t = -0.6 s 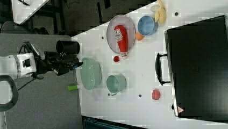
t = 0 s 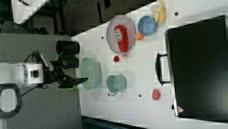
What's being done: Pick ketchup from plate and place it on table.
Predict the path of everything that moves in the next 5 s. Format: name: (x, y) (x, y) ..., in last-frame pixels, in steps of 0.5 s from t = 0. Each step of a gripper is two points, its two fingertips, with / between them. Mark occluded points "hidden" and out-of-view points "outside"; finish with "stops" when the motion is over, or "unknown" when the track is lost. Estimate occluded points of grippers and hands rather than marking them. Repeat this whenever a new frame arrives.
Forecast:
red ketchup bottle: (121, 39) (121, 39) (121, 39) (121, 39) (121, 39) (121, 38) (120, 37) (109, 40) (90, 46) (101, 55) (119, 64)
black robot gripper: (88, 79)/(79, 66) (102, 68)/(93, 60) (114, 58)/(106, 54) (123, 51)/(116, 48) (127, 44)/(120, 42) (127, 42)/(120, 40) (127, 41)/(120, 40) (117, 45)/(109, 43) (99, 51)/(90, 50) (108, 60)/(99, 57) (122, 69)/(112, 64)

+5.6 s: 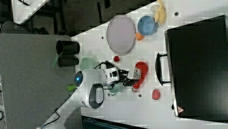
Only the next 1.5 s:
black robot gripper: (138, 81)/(129, 72) (119, 79)/(109, 69) (99, 77)/(88, 65) (82, 75)/(71, 62)

